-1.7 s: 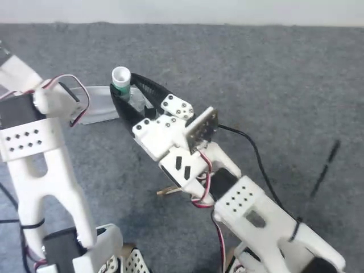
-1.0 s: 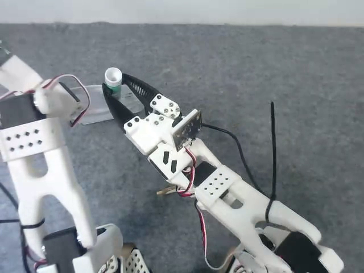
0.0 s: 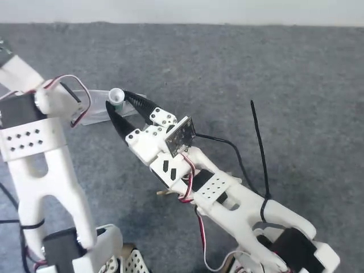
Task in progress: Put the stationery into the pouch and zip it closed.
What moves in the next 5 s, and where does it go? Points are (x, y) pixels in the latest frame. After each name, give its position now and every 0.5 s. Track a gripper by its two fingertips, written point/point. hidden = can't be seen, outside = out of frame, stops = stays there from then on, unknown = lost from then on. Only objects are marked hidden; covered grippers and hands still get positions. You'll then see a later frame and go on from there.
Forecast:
translucent zipper pouch: (105, 106) (105, 107) (105, 107) (105, 107) (105, 107) (106, 107) (106, 107) (104, 107) (104, 106) (97, 107) (82, 109)
green and white glue stick: (117, 101) (114, 106) (113, 108) (115, 110) (114, 109) (110, 106) (107, 106) (111, 106) (113, 106) (107, 107) (99, 109)
left gripper: (67, 109)/(70, 103) (67, 109)/(70, 103) (67, 108)/(71, 103) (68, 108)/(72, 102) (69, 108)/(72, 102) (69, 108)/(73, 102) (69, 108)/(72, 102) (67, 108)/(70, 103) (66, 109)/(69, 103) (60, 110)/(63, 104) (46, 112)/(49, 106)
right gripper: (106, 101)/(123, 91) (104, 109)/(117, 96) (104, 112)/(118, 96) (107, 113)/(123, 92) (111, 112)/(128, 90) (117, 110)/(134, 89) (129, 109)/(146, 89) (141, 120)/(158, 101) (161, 123)/(179, 107) (178, 129)/(199, 117) (180, 150)/(200, 138)

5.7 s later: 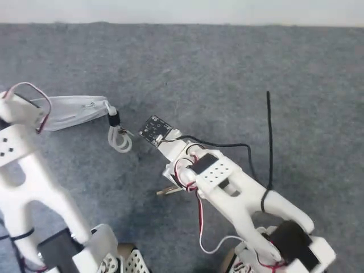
translucent zipper pouch: (67, 112) (67, 112) (67, 112) (67, 112) (73, 111) (101, 105) (138, 116) (134, 114) (127, 115) (123, 116) (122, 117)
pastel pink and blue pen: (204, 174) (204, 174) hidden (206, 172) (213, 163) (218, 151) (219, 147) (221, 143) (221, 137) (213, 136) (200, 138)
left gripper: (31, 116)/(34, 110) (31, 116)/(34, 110) (31, 116)/(34, 110) (31, 116)/(34, 110) (36, 115)/(40, 109) (64, 107)/(67, 101) (101, 102)/(106, 98) (95, 102)/(100, 98) (88, 103)/(92, 99) (83, 104)/(87, 100) (82, 105)/(86, 100)
right gripper: (183, 177)/(198, 163) (185, 179)/(197, 164) (185, 172)/(194, 162) (190, 160)/(197, 154) (202, 149)/(209, 144) (213, 135)/(221, 133) (214, 131)/(222, 130) (217, 125)/(225, 124) (218, 117)/(226, 116) (208, 114)/(217, 113) (193, 117)/(205, 116)

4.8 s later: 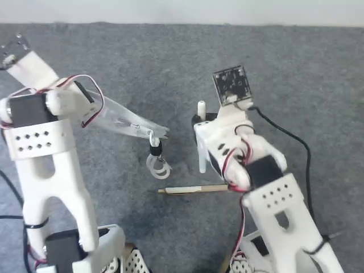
pastel pink and blue pen: (202, 137) (197, 139) (191, 143) (179, 135) (166, 127) (154, 119) (138, 111) (131, 122) (128, 129) (112, 126) (114, 127)
right gripper: (195, 115)/(206, 114) (191, 120)/(202, 118) (187, 127)/(200, 123) (177, 123)/(190, 118) (167, 119)/(180, 112) (157, 115)/(171, 106) (135, 106)/(151, 99) (132, 125)/(142, 116) (131, 138)/(138, 129) (132, 146)/(160, 112) (142, 152)/(167, 118)

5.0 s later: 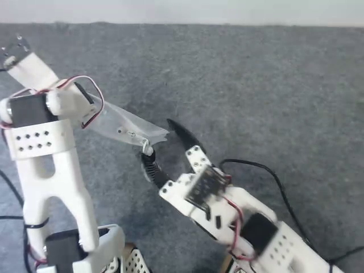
translucent zipper pouch: (123, 123) (119, 123) (108, 123) (98, 123) (94, 124) (92, 124) (92, 124) (93, 124) (103, 121) (136, 115) (165, 119)
tan and white pen: hidden (197, 189) (197, 189) (197, 189) hidden hidden hidden hidden (203, 141) (223, 115) (228, 111)
left gripper: (82, 106)/(86, 101) (77, 106)/(82, 102) (63, 108)/(67, 103) (51, 109)/(55, 104) (47, 110)/(51, 105) (45, 110)/(49, 105) (45, 110)/(49, 105) (46, 110)/(50, 105) (60, 105)/(64, 101) (106, 93)/(111, 89) (137, 92)/(143, 89)
right gripper: (142, 152)/(167, 118) (154, 163)/(181, 129) (161, 179)/(185, 149) (169, 193)/(188, 167) (176, 199)/(189, 175) (178, 198)/(186, 181) (178, 188)/(183, 181) (183, 160)/(189, 155) (192, 119)/(201, 117) (223, 89)/(233, 91) (229, 85)/(240, 88)

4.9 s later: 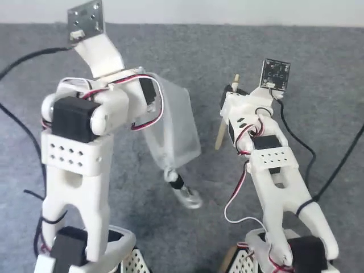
translucent zipper pouch: (167, 119) (158, 117) (150, 115) stops
tan and white pen: (227, 112) (230, 107) (226, 106) (216, 113) (207, 117) (200, 118) (185, 105) (162, 99) (148, 100) hidden hidden
left gripper: (138, 93)/(144, 90) (131, 88)/(137, 85) (123, 85)/(129, 82) (122, 85)/(128, 82) (122, 85)/(127, 82) (122, 85)/(127, 82) (122, 85)/(127, 82) (122, 85)/(127, 82) (122, 86)/(127, 82) stops
right gripper: (228, 86)/(239, 89) (232, 81)/(243, 84) (226, 81)/(238, 84) (215, 91)/(229, 92) (205, 99)/(220, 97) (198, 104)/(212, 98) (184, 92)/(196, 84) (158, 90)/(172, 82) (145, 100)/(162, 89) (153, 118)/(175, 97) (162, 133)/(186, 109)

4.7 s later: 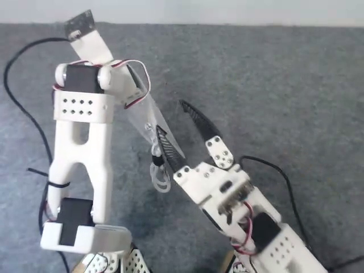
right gripper: (157, 125)/(180, 100) (166, 138)/(190, 115) (147, 173)/(164, 147) (147, 169)/(163, 148) (148, 166)/(162, 148) (148, 163)/(160, 148) (145, 162)/(158, 147) (143, 159)/(157, 143) (143, 158)/(157, 144) (147, 160)/(158, 151) (154, 175)/(164, 164)

